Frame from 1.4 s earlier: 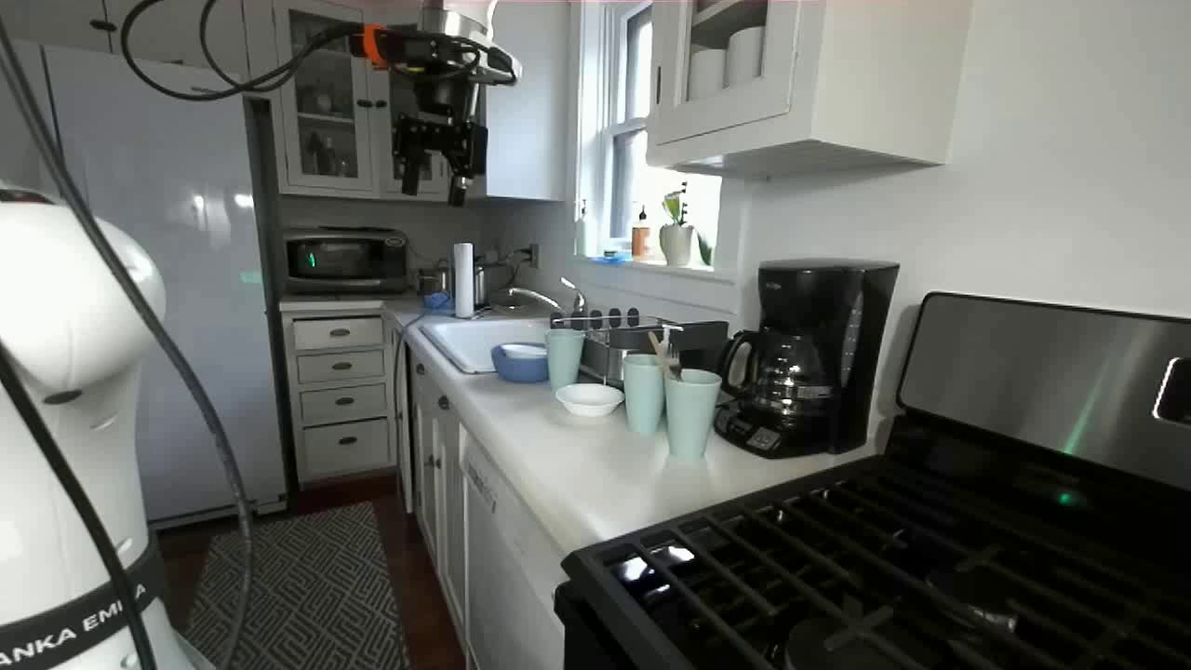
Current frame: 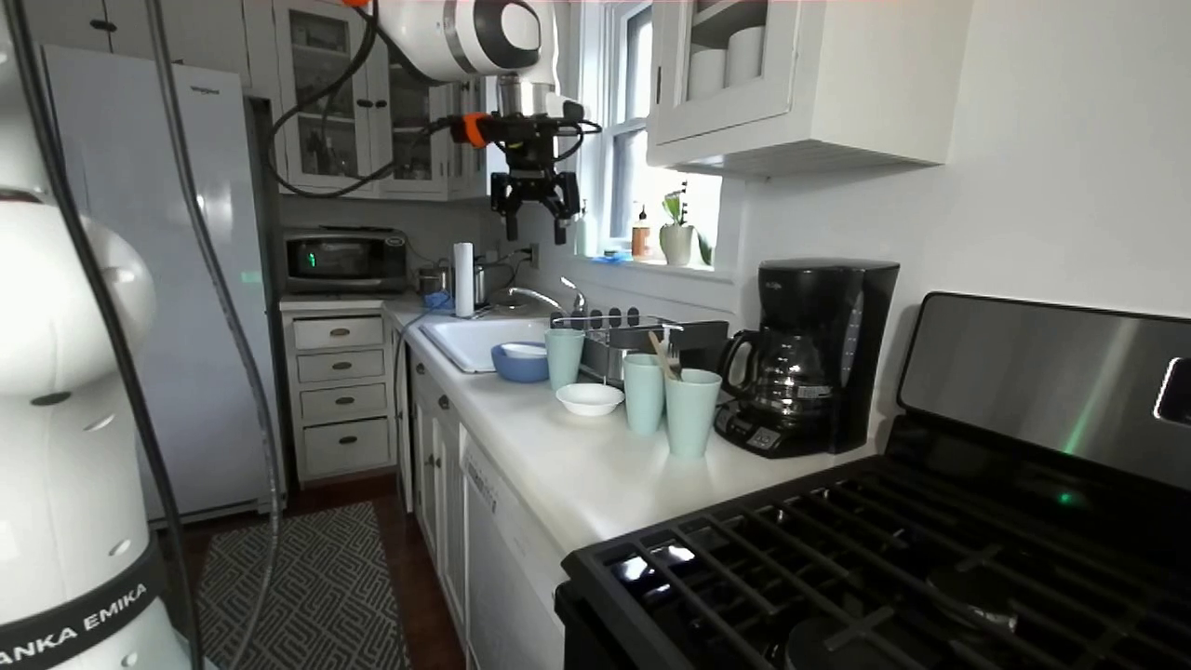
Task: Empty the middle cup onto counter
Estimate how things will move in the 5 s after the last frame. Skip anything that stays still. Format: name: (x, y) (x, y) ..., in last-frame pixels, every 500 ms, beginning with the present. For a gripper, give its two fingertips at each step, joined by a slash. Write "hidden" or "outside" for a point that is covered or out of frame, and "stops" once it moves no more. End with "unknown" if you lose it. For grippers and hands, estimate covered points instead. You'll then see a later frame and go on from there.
gripper: (559, 243)/(515, 240) (600, 276)/(558, 273) (615, 303)/(572, 301) (616, 304)/(574, 302) (626, 319)/(584, 316) (636, 334)/(595, 332) (633, 349)/(610, 348) (639, 355)/(618, 354) (635, 360)/(628, 360) (633, 353)/(630, 353) (624, 330)/(621, 329)

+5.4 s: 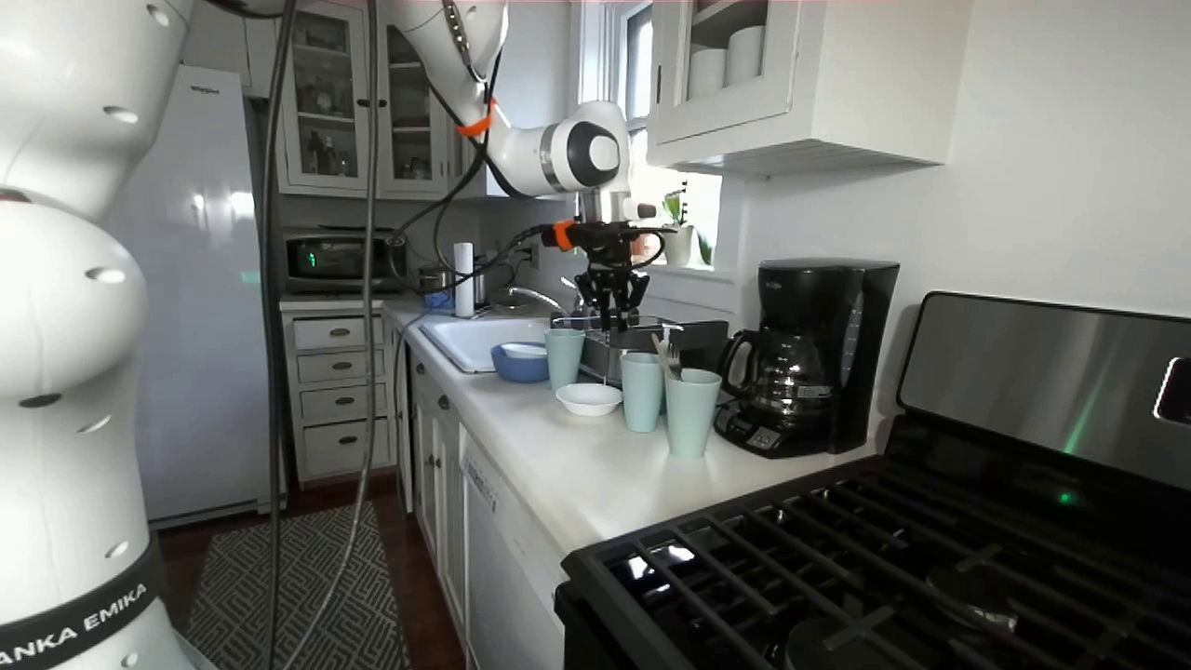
mint green plastic cup: (642, 391) (642, 391) (642, 391) (642, 391) (649, 389) (644, 360) (595, 344) (570, 324) (549, 303) (550, 296) (550, 289)
gripper: (623, 331)/(609, 330) (636, 334)/(605, 332) (643, 347)/(618, 346) (646, 360)/(626, 359) (635, 368)/(633, 368) (632, 338)/(630, 338) (581, 321)/(579, 321) (562, 309)/(560, 308) (549, 283)/(547, 281) (550, 252)/(549, 250) (552, 256)/(551, 254)

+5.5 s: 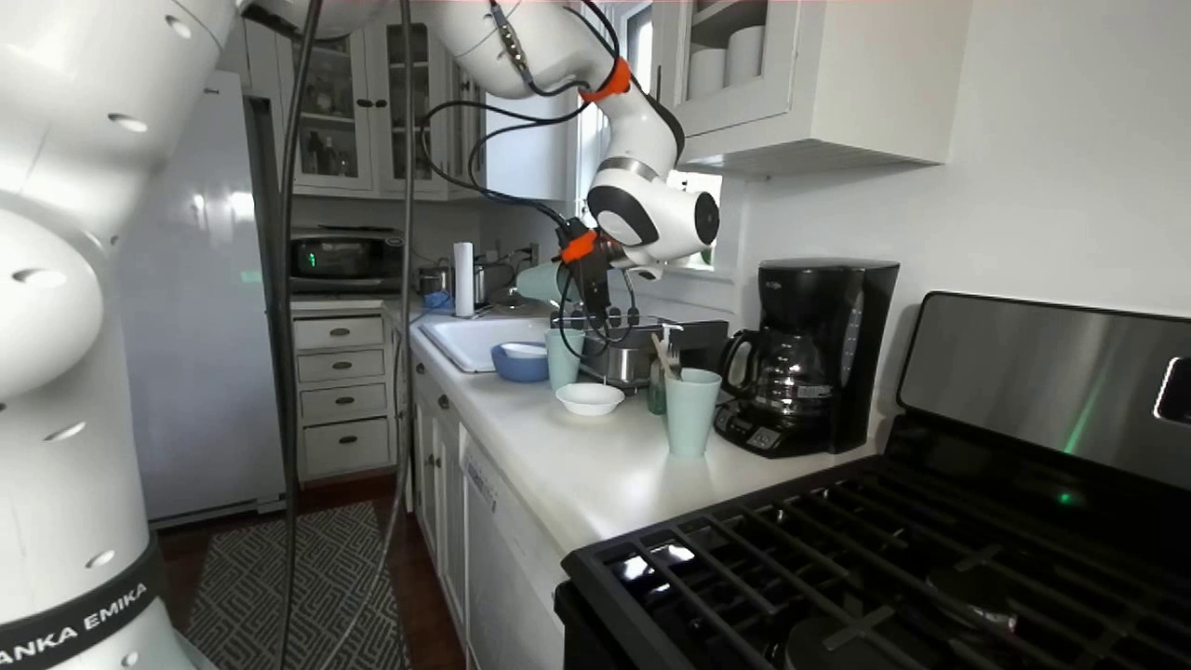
mint green plastic cup: (551, 283) (564, 288) (576, 292) (581, 290) (585, 288) (589, 281) (591, 269) hidden hidden hidden (579, 289)
gripper: (555, 266)/(554, 264) (569, 270)/(569, 268) (579, 279)/(579, 277) (586, 283)/(586, 281) (593, 282)/(593, 280) (591, 283)/(592, 281) (592, 277)/(592, 275) (584, 273)/(585, 271) (577, 280)/(578, 278) stops

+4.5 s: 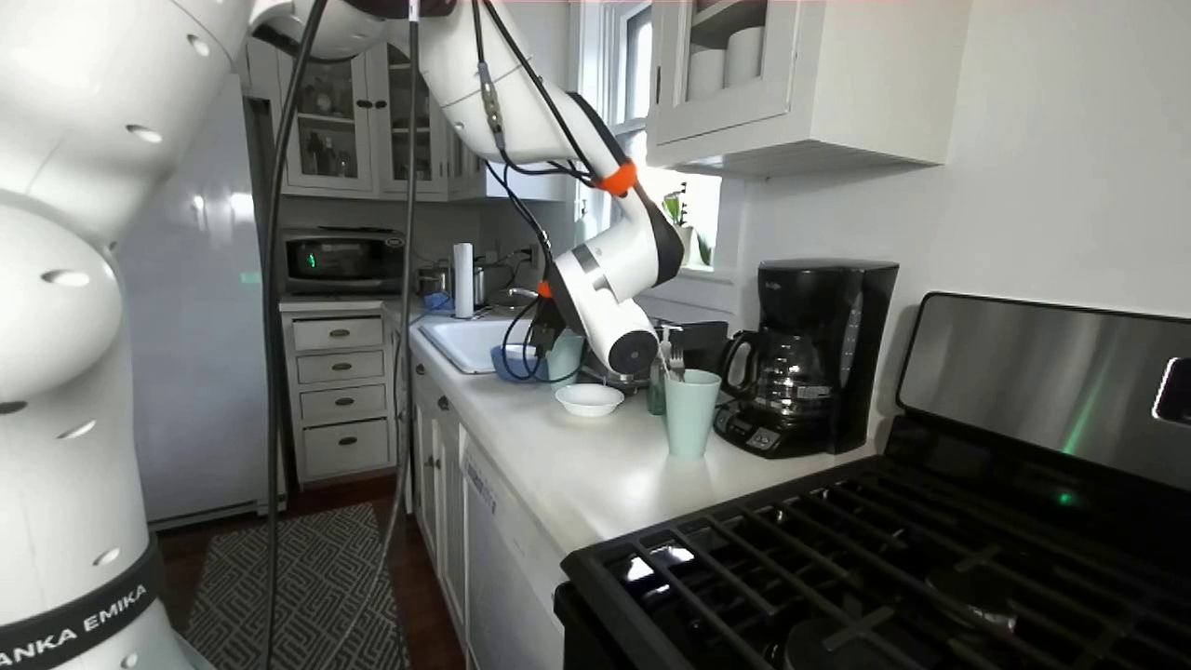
mint green plastic cup: hidden (579, 289) hidden hidden hidden hidden (587, 324) (597, 377) (593, 342) (587, 296) (591, 300)
black plastic utensil: hidden (605, 411) (608, 427) (611, 444) (614, 462) stops
gripper: (576, 281)/(576, 279) (573, 277)/(573, 275) (573, 283)/(573, 281) (581, 290)/(581, 288) (578, 289)/(578, 287) (587, 281)/(587, 278) (566, 303)/(566, 302) (580, 359)/(579, 358) (599, 320)/(598, 319) (574, 267)/(573, 267) (578, 271)/(576, 271)

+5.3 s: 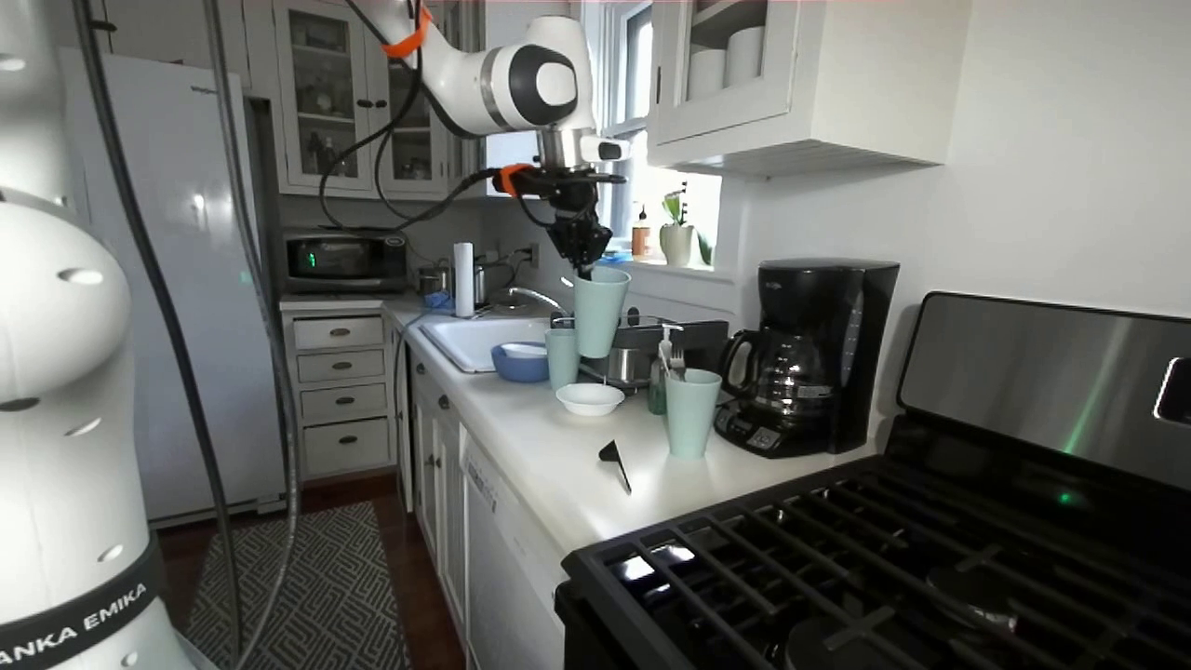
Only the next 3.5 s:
mint green plastic cup: (599, 311) (618, 339) (633, 354) (647, 369) (649, 380) (646, 391) stops
gripper: (586, 286)/(584, 285) (606, 313)/(604, 313) (623, 331)/(621, 331) (637, 346)/(636, 346) (642, 357)/(640, 357) (646, 358)/(633, 354) (634, 342)/(604, 334) (627, 332)/(592, 320)

